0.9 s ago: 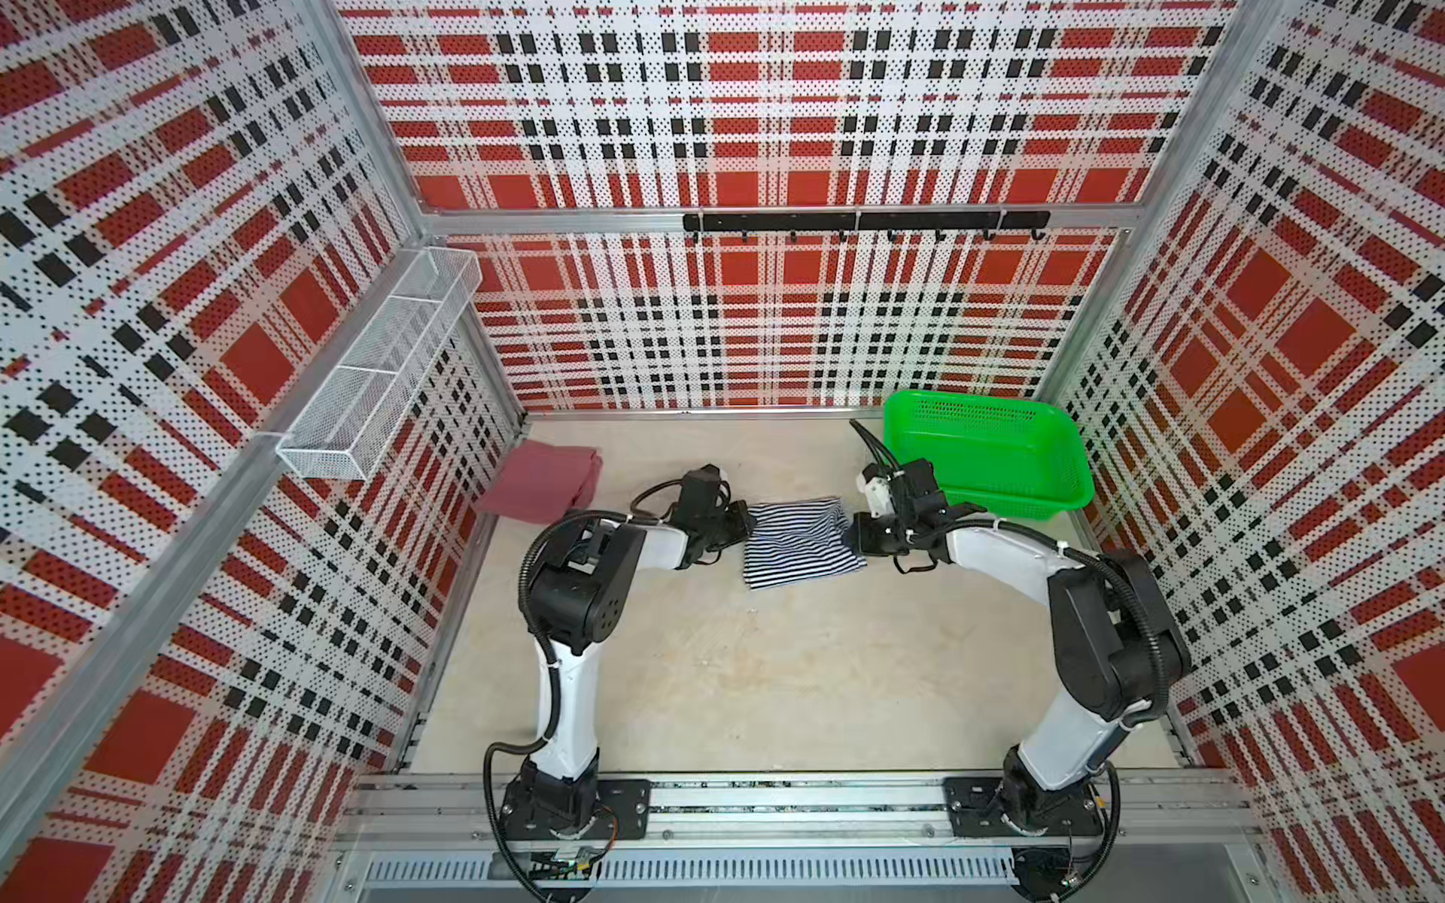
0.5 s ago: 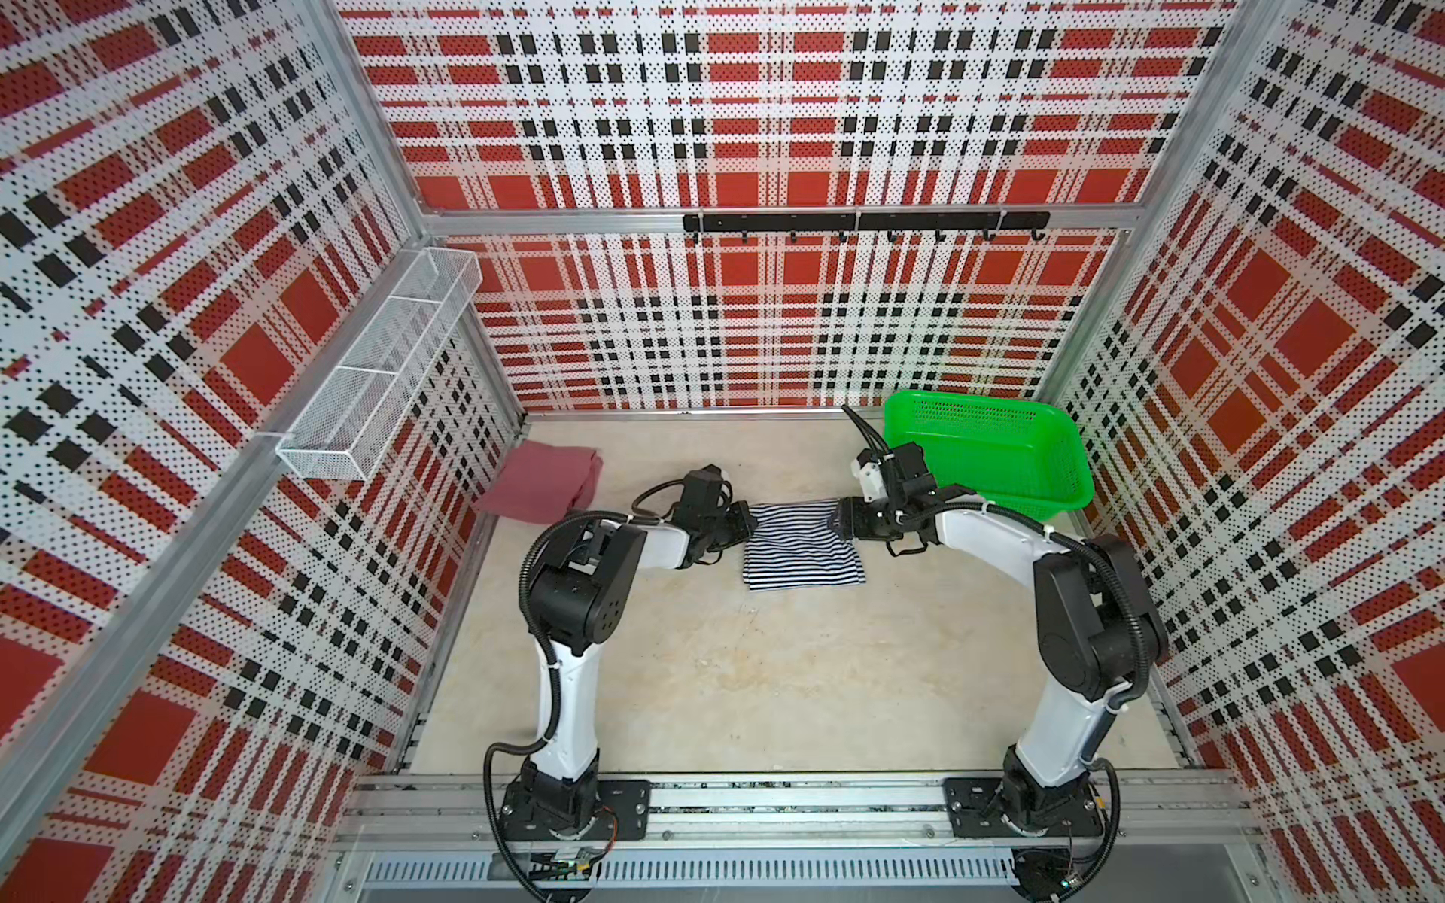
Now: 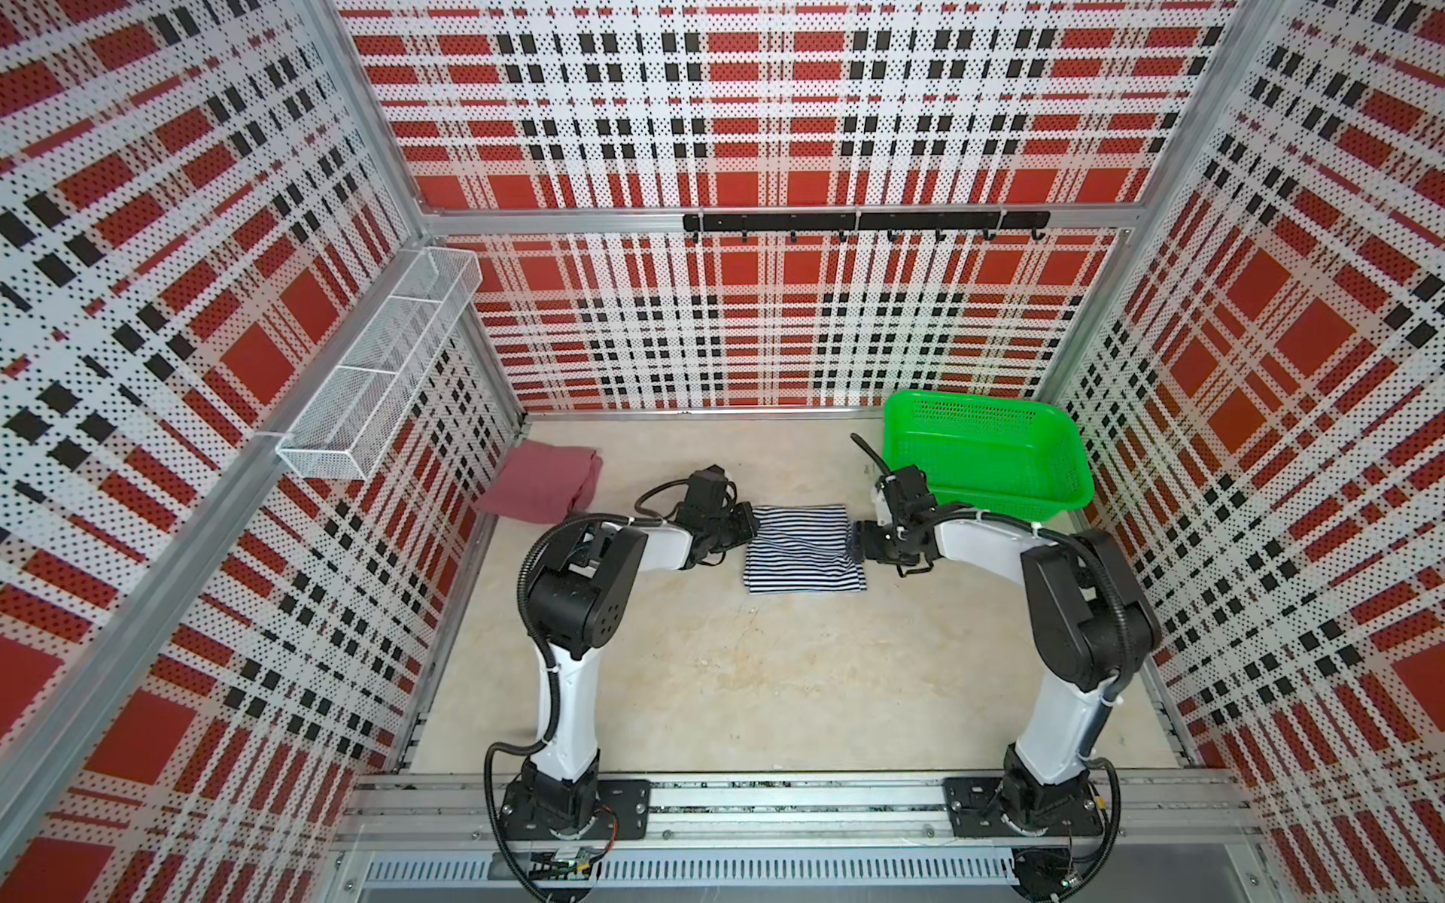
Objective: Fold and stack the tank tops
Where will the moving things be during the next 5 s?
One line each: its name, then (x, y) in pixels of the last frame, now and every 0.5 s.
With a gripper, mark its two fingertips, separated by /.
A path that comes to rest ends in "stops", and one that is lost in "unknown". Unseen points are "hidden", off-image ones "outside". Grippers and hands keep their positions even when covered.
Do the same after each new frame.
black-and-white striped tank top: (804, 549) (804, 549) (805, 549) (805, 549) (806, 549) (751, 520) (696, 491) (648, 467) (626, 465) (605, 464) (586, 464)
robot's left gripper: (758, 524)/(759, 524) (743, 513)/(781, 499) (732, 560)/(769, 546) (763, 564)/(790, 551) (778, 561)/(779, 561) (757, 538)/(758, 537) (686, 483)/(688, 482) (612, 471)/(614, 471) (582, 479)/(584, 478) (580, 446)/(582, 446) (565, 452)/(567, 452)
robot's right gripper: (851, 548)/(884, 552) (844, 538)/(880, 545) (836, 545)/(863, 555) (827, 545)/(850, 553) (821, 544)/(833, 548) (804, 534)/(805, 535) (735, 489)/(736, 489) (652, 477)/(653, 477) (632, 493)/(638, 492) (668, 496)/(678, 494) (692, 503)/(706, 498)

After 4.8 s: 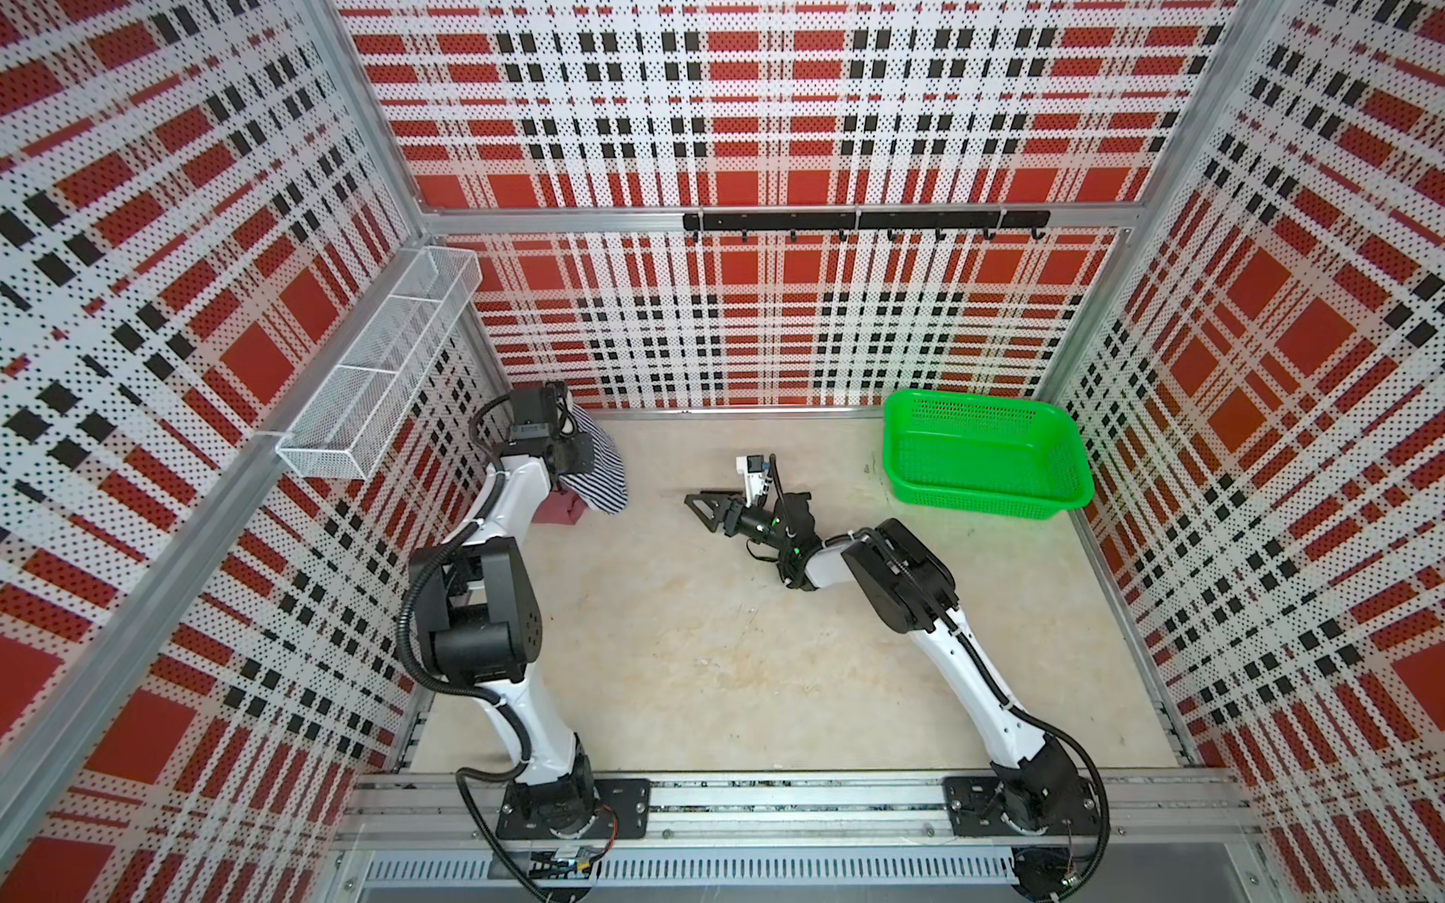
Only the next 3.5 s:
black-and-white striped tank top: (592, 463) (577, 465) (563, 467) stops
robot's left gripper: (576, 451)/(577, 451) (544, 446)/(546, 446) (524, 461)/(526, 461) (478, 480)/(528, 471) (510, 492)/(566, 470) (564, 524)/(618, 509) (548, 523)/(601, 508) (541, 544)/(596, 526)
robot's right gripper: (686, 499)/(699, 495) (706, 512)/(721, 505) (731, 525)/(747, 512) (763, 522)/(789, 507) (891, 489)/(943, 485) (927, 534)/(981, 535) (950, 521)/(1006, 526) (954, 524)/(1010, 530)

